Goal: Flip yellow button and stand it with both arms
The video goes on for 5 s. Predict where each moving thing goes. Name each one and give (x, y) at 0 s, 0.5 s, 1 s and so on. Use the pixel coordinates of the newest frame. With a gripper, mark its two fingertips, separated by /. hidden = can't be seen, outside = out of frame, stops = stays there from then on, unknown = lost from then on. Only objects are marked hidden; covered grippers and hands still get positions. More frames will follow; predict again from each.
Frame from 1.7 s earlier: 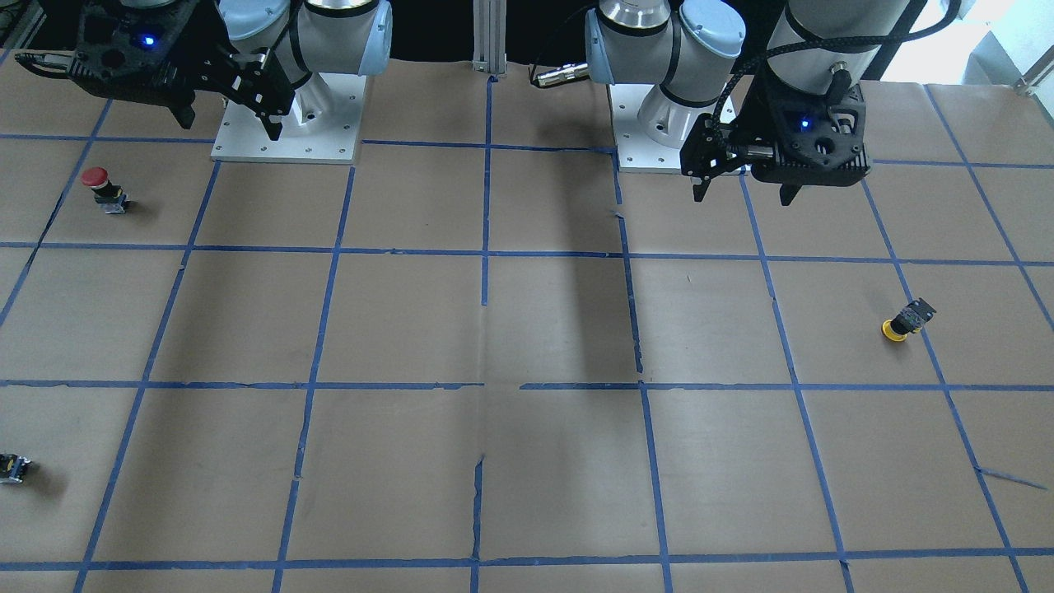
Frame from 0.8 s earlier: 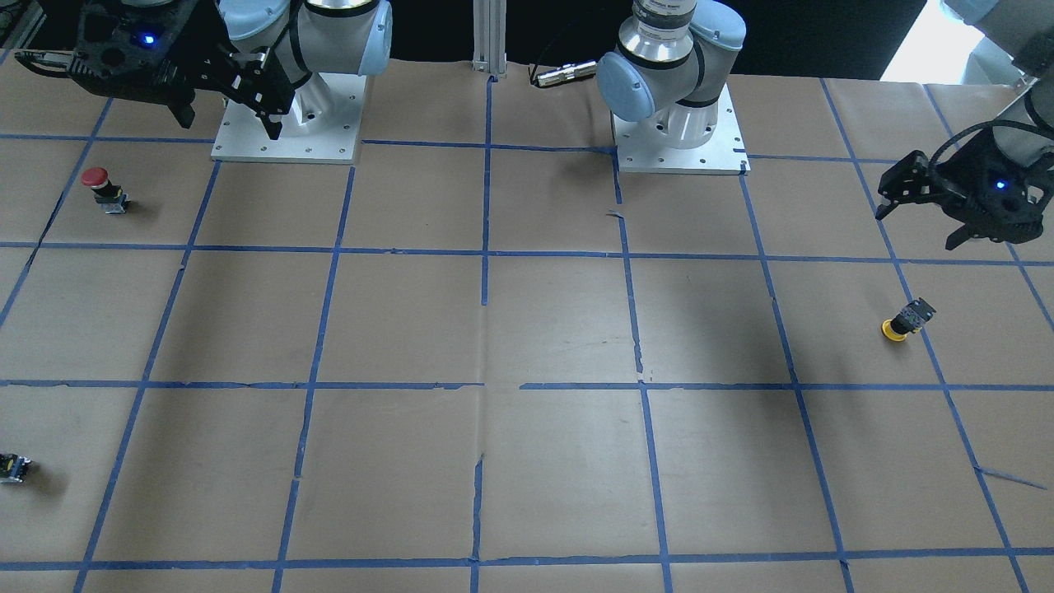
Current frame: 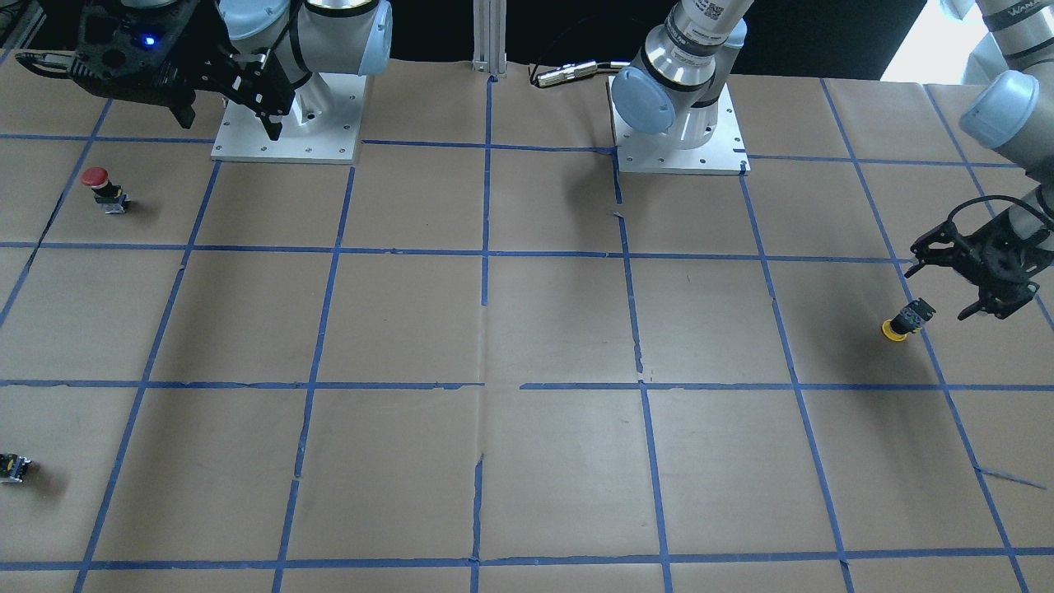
yellow push button: (907, 320) (908, 321) (908, 322) (909, 323) (860, 297) (781, 253) (636, 167) (492, 81) (458, 57) (453, 48) (448, 38)
robot's left gripper: (961, 312)/(912, 274) (942, 328)/(897, 289) (932, 332)/(893, 296) (922, 329)/(903, 312) (901, 325)/(881, 306) (803, 272)/(786, 248) (644, 190)/(630, 161) (499, 101)/(489, 62) (462, 66)/(457, 21) stops
robot's right gripper: (274, 135)/(195, 124) (277, 134)/(199, 123) (277, 134)/(198, 123) (276, 132)/(197, 121) (278, 132)/(200, 120) (273, 139)/(197, 123) (277, 161)/(223, 139) (319, 147)/(296, 129) (342, 117)/(342, 95) (355, 79)/(366, 55) (393, 67)/(398, 37)

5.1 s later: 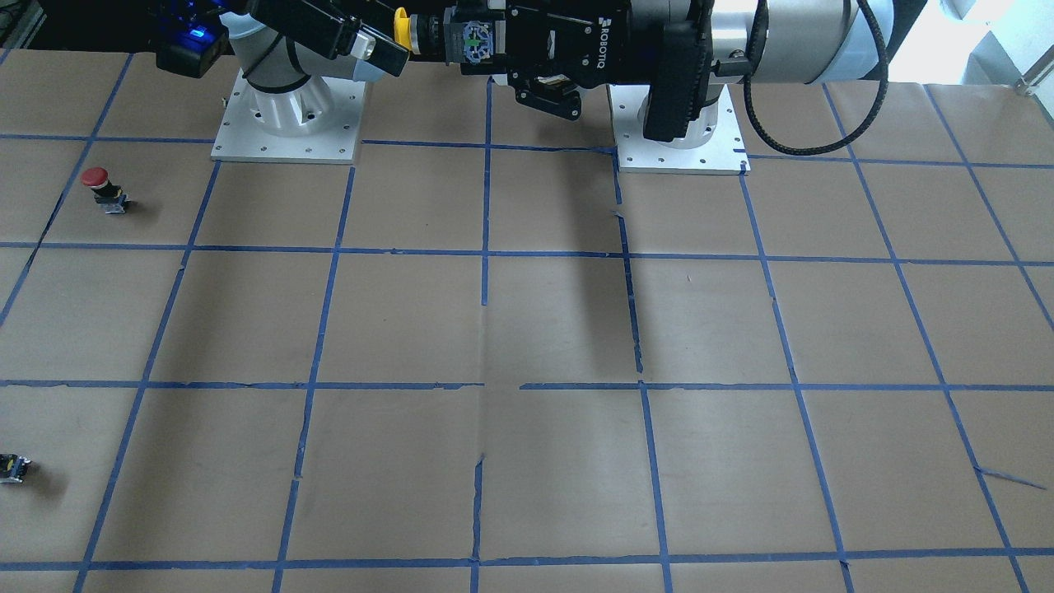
yellow push button: (446, 36) (446, 34) (446, 32) (446, 31) (445, 29) (426, 48) (360, 118) (275, 183) (179, 247) (131, 270) (85, 292)
robot's left gripper: (459, 63)/(455, 18) (459, 59)/(455, 13) (458, 56)/(454, 10) (458, 53)/(454, 7) (459, 54)/(455, 8) (475, 75)/outside (506, 124)/(476, 42) (552, 180)/(506, 121) (634, 218)/(573, 183) (732, 224)/(660, 212) (771, 233)/(694, 227)
robot's right gripper: (403, 65)/(406, 34) (411, 60)/(413, 31) (414, 48)/(415, 22) (422, 47)/(422, 31) (424, 45)/(424, 33) (418, 50)/(419, 37) (363, 109)/(363, 98) (257, 209)/(245, 201) (174, 254)/(150, 255) (115, 284)/(85, 295) (83, 296)/(55, 313)

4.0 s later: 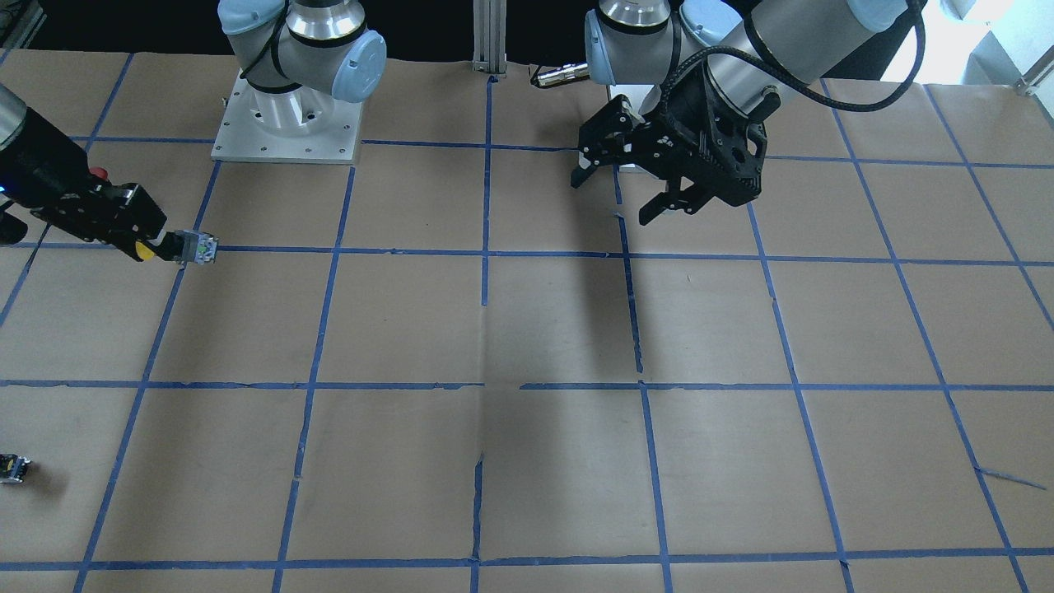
yellow push button: (176, 249) (130, 271) (84, 292) (59, 305) (56, 310) stops
robot's left gripper: (638, 218)/(577, 185) (734, 224)/(663, 212) (772, 234)/(694, 228) (763, 261)/(685, 253) (749, 260)/(671, 250) stops
robot's right gripper: (172, 255)/(147, 256) (114, 285)/(84, 296) (82, 296)/(55, 313) (57, 292)/(32, 310) (58, 297)/(34, 316) (65, 297)/(39, 317) (75, 290)/(42, 317) (65, 251)/(3, 289) (73, 212)/(0, 237) (108, 190)/(37, 192) (221, 183)/(150, 168)

